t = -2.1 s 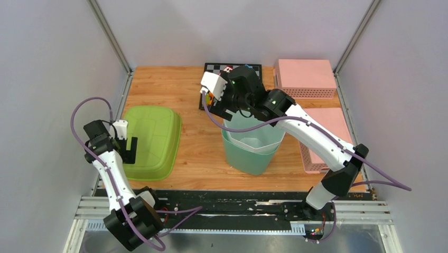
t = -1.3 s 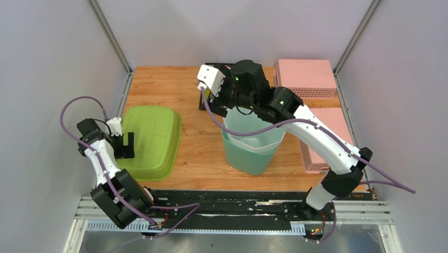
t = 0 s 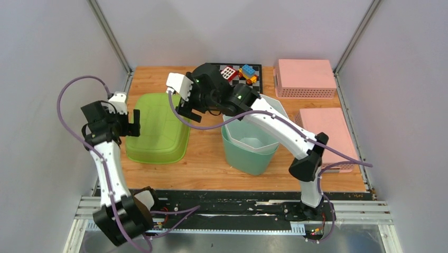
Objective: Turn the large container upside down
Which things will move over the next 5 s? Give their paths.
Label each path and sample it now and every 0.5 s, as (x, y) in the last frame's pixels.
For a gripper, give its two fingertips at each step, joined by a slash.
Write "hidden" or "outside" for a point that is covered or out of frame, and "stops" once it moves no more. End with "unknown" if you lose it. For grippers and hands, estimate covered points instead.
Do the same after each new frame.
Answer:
large white faceted container: (253, 132) (254, 131) (248, 125) (250, 125) (252, 125) (261, 121) (270, 119) (280, 117) stops
teal bin: (252, 140) (252, 140) (247, 132) (249, 132) (251, 132) (258, 129) (268, 126) (277, 123) stops
robot's left gripper: (117, 124)/(140, 126) (121, 149)/(143, 156) (122, 157)/(143, 163) (122, 156)/(144, 161) (124, 155)/(145, 160) (124, 154)/(145, 158) (124, 153)/(145, 158) (122, 155)/(143, 160) (119, 157)/(141, 161) (114, 155)/(137, 158) (111, 154)/(133, 156)
robot's right gripper: (186, 113)/(192, 92) (176, 111)/(184, 93) (172, 105)/(180, 87) (192, 109)/(196, 91) (210, 132)/(203, 114) (231, 139)/(221, 124) (243, 128)/(237, 111) (193, 97)/(198, 77) (178, 99)/(185, 82) (175, 96)/(182, 79) (174, 105)/(180, 89)

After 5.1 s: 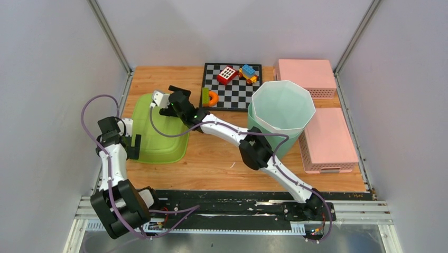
lime green tub: (159, 129) (161, 125) (162, 124) (160, 124) (157, 121) (157, 120) (156, 120) (156, 120) (156, 120) (158, 117) (160, 114)
robot's left gripper: (110, 154)/(133, 156) (109, 155)/(131, 155) (101, 141)/(123, 139) (98, 134)/(123, 132) (100, 137)/(124, 135) (105, 140)/(129, 138) (107, 149)/(130, 148) (103, 152)/(123, 152) (102, 151)/(121, 150) (105, 132)/(123, 132) (106, 111)/(124, 112)
robot's right gripper: (174, 105)/(181, 89) (183, 112)/(188, 97) (183, 123)/(186, 107) (191, 150)/(183, 132) (165, 150)/(157, 133) (173, 115)/(175, 94) (181, 91)/(192, 77) (175, 98)/(185, 85) (178, 102)/(186, 89) (185, 102)/(193, 90) (186, 106)/(194, 93)

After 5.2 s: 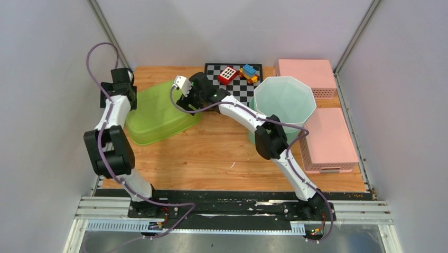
lime green tub: (161, 113) (161, 113) (161, 112) (162, 108) (164, 101) (165, 98) (165, 96) (166, 92) (166, 89) stops
robot's left gripper: (103, 105)/(125, 106) (123, 128)/(145, 134) (119, 132)/(139, 139) (113, 124)/(133, 130) (110, 112)/(130, 117) (117, 107)/(136, 113) (133, 106)/(151, 113) (136, 99)/(153, 107) (136, 96)/(153, 104) (144, 94)/(160, 102) (149, 93)/(166, 102)
robot's right gripper: (185, 109)/(193, 95) (197, 113)/(202, 93) (220, 149)/(220, 129) (220, 150)/(219, 129) (220, 152)/(219, 132) (220, 153)/(219, 132) (220, 153)/(219, 132) (221, 153)/(219, 132) (221, 153)/(219, 132) (221, 153)/(219, 132) (225, 148)/(224, 126)

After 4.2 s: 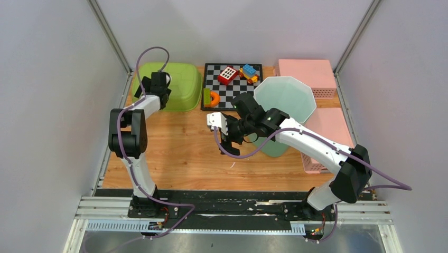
large white faceted container: (281, 113) (281, 113) (281, 113) (281, 112) (281, 112) (280, 109) (282, 99) (292, 82) (303, 65) (310, 44) (275, 48)
robot's left gripper: (137, 95)/(154, 102) (149, 94)/(165, 102) (149, 93)/(166, 102) (153, 114)/(171, 126) (159, 124)/(175, 137) stops
robot's right gripper: (221, 153)/(219, 132) (222, 153)/(220, 132) (231, 137)/(232, 112) (258, 121)/(266, 99) (267, 123)/(273, 111) (267, 118)/(267, 118) (270, 111)/(270, 111) (277, 95)/(277, 95) (288, 80)/(288, 80) (313, 52)/(313, 52) (272, 59)/(272, 59)

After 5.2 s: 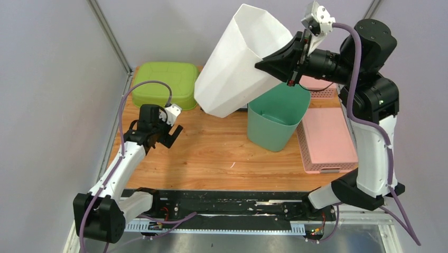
large white faceted container: (242, 61) (199, 103) (195, 121) (192, 126) (190, 127) (187, 132) (184, 133) stops
robot's left gripper: (155, 126)/(172, 137) (132, 123)/(153, 128) (126, 121)/(147, 124) (128, 122)/(149, 125) (128, 122)/(150, 125) (130, 122)/(151, 125) (136, 125)/(155, 133) (126, 128)/(147, 138) (130, 141)/(144, 158) (138, 147)/(148, 166) (145, 146)/(155, 165)
robot's right gripper: (256, 63)/(256, 63) (205, 95)/(205, 95) (187, 109)/(187, 109) (181, 109)/(181, 109) (194, 106)/(196, 105) (199, 113)/(202, 113) (202, 115)/(208, 111) (203, 116)/(210, 111) (207, 117)/(213, 111) (204, 123)/(210, 117) (204, 122)/(210, 115)

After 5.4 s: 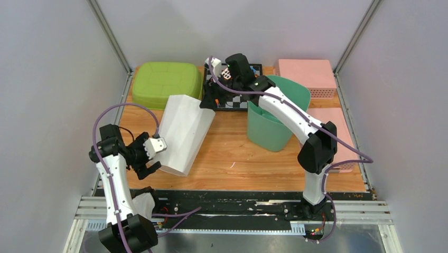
large white faceted container: (184, 134) (184, 132) (184, 126) (184, 125) (180, 126) (174, 127) (167, 129) (167, 129) (169, 129) stops
robot's left gripper: (147, 151)/(155, 170) (146, 143)/(159, 160) (145, 140)/(159, 156) (144, 139)/(159, 154) (131, 134)/(151, 143) (116, 131)/(139, 135) (104, 128)/(127, 126) (116, 125)/(136, 123) (124, 125)/(142, 122) (126, 120)/(143, 118) (126, 113)/(142, 111)
robot's right gripper: (200, 106)/(206, 99) (196, 109)/(201, 104) (198, 103)/(204, 98) (196, 97)/(202, 93) (201, 114)/(207, 111) (193, 125)/(199, 122) (183, 135)/(188, 131) (193, 129)/(199, 122) stops

